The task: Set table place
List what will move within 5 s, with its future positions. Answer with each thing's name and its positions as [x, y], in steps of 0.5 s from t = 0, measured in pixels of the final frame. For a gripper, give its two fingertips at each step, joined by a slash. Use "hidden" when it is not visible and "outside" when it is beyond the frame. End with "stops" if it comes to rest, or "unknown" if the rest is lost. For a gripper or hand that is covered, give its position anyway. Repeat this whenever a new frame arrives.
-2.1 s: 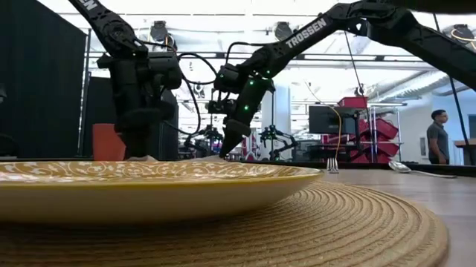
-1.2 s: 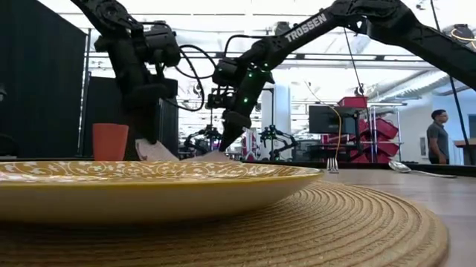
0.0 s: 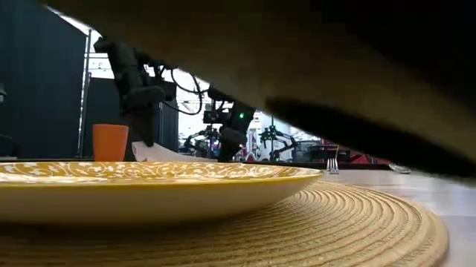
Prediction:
pale pink napkin: [181, 159] [181, 158] [184, 157] [194, 141] [191, 131] [193, 125] [198, 120] [207, 126] [217, 135] [227, 145] [227, 148]
left gripper: [147, 147]/[152, 145] [148, 147]/[153, 145] [150, 145]/[155, 144] [165, 116]/[169, 114] [165, 96]/[169, 94] [168, 85]/[171, 83] [172, 75]/[175, 74] [166, 83]/[171, 81] [158, 95]/[164, 92] [150, 107]/[157, 104] [154, 107]/[160, 104]
right gripper: [216, 162]/[222, 164] [215, 159]/[219, 160] [213, 146]/[216, 148] [225, 115]/[229, 116] [223, 94]/[227, 96] [224, 80]/[228, 82] [226, 67]/[230, 69] [234, 79]/[238, 80] [243, 96]/[246, 98] [251, 114]/[255, 116] [252, 122]/[256, 124]

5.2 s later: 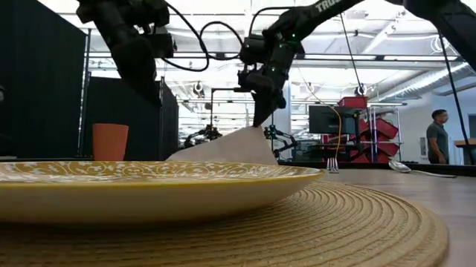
pale pink napkin: [228, 150] [223, 158] [222, 159] [222, 159] [216, 159] [180, 160] [180, 160] [180, 160] [180, 160] [175, 160] [163, 161]
left gripper: [155, 107]/[161, 104] [156, 110]/[162, 107] [176, 124]/[182, 121] [217, 148]/[222, 145] [207, 164]/[213, 162] [179, 164]/[184, 162] [197, 132]/[201, 130] [206, 131]/[210, 128] [206, 148]/[212, 145] [199, 157]/[206, 155] [187, 160]/[193, 158]
right gripper: [253, 125]/[257, 127] [260, 134]/[266, 136] [279, 139]/[286, 141] [296, 139]/[303, 142] [300, 118]/[307, 120] [300, 109]/[308, 111] [301, 109]/[308, 111] [301, 109]/[309, 111] [300, 109]/[307, 111] stops

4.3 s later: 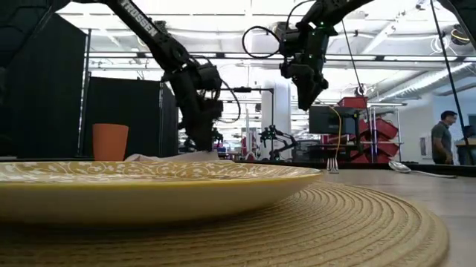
pale pink napkin: [180, 160] [168, 161] [156, 161] [145, 162] [142, 162] [138, 162] [138, 162] [138, 162] [138, 162] [137, 162] [127, 162]
left gripper: [204, 156]/[210, 154] [192, 159]/[198, 157] [180, 161]/[186, 160] [170, 163]/[176, 161] [170, 161]/[177, 160] [170, 160]/[177, 158] [166, 144]/[173, 142] [162, 126]/[168, 123] [153, 120]/[160, 117] [133, 159]/[141, 157] [125, 163]/[131, 161]
right gripper: [298, 108]/[306, 111] [297, 108]/[305, 111] [297, 108]/[305, 111] [296, 108]/[304, 111] [297, 108]/[305, 111] [297, 108]/[305, 111] [298, 108]/[306, 111] [299, 108]/[307, 111] [302, 111]/[310, 114] [310, 124]/[318, 127] [310, 125]/[318, 128]

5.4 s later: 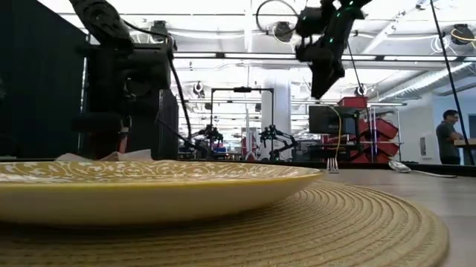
pale pink napkin: [106, 161] [59, 161] [30, 159] hidden hidden hidden hidden hidden hidden hidden hidden
left gripper: [99, 164]/[106, 162] [39, 165]/[46, 163] outside outside outside outside outside [176, 32]/[185, 22] [218, 57]/[227, 48] [290, 100]/[297, 92] [321, 134]/[333, 126]
right gripper: [311, 96]/[318, 99] [319, 75]/[326, 79] [323, 75]/[329, 79] [322, 74]/[329, 79] [321, 74]/[328, 78] [320, 74]/[327, 78] [319, 73]/[326, 78] [317, 73]/[325, 77] [341, 82]/[351, 85] [382, 96]/[394, 99] [372, 114]/[384, 119]

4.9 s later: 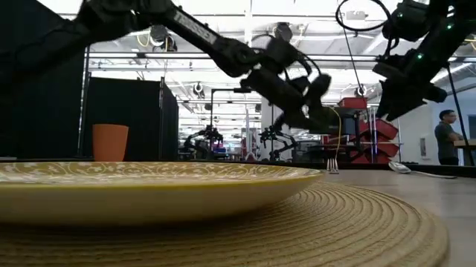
silver fork: [332, 166] [332, 166] [332, 166] [332, 166] [332, 166] [335, 166] [310, 166] [300, 166] stops
left gripper: [321, 131]/[332, 123] [321, 146]/[334, 139] [318, 165]/[332, 159] [321, 168]/[332, 161] [326, 171]/[335, 167] [326, 172]/[331, 170] [303, 129]/[307, 126] [300, 127]/[305, 125] [289, 161]/[300, 159] [288, 168]/[296, 168] [284, 168]/[289, 168]
right gripper: [376, 116]/[388, 122] [357, 103]/[368, 109] [357, 103]/[367, 109] [357, 102]/[367, 109] [357, 102]/[367, 109] [357, 102]/[367, 109] [358, 103]/[368, 110] [359, 104]/[369, 111] stops

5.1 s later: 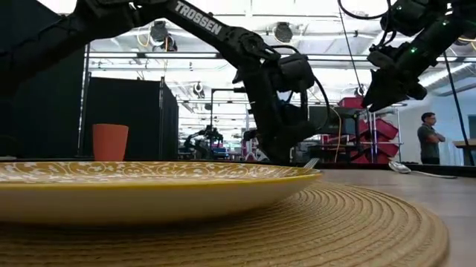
silver fork: [302, 166] [263, 122] [196, 90] [111, 66] [37, 54] [13, 83] [6, 95] hidden hidden hidden hidden
left gripper: [283, 168]/[287, 168] [252, 121]/[256, 119] [186, 86]/[191, 85] [98, 60]/[103, 59] [27, 39]/[33, 38] outside outside outside outside outside outside
right gripper: [361, 106]/[370, 112] [361, 106]/[370, 112] [360, 103]/[368, 110] [357, 98]/[364, 107] [355, 93]/[361, 104] [355, 93]/[361, 104] [359, 91]/[364, 103] [365, 84]/[368, 99] stops

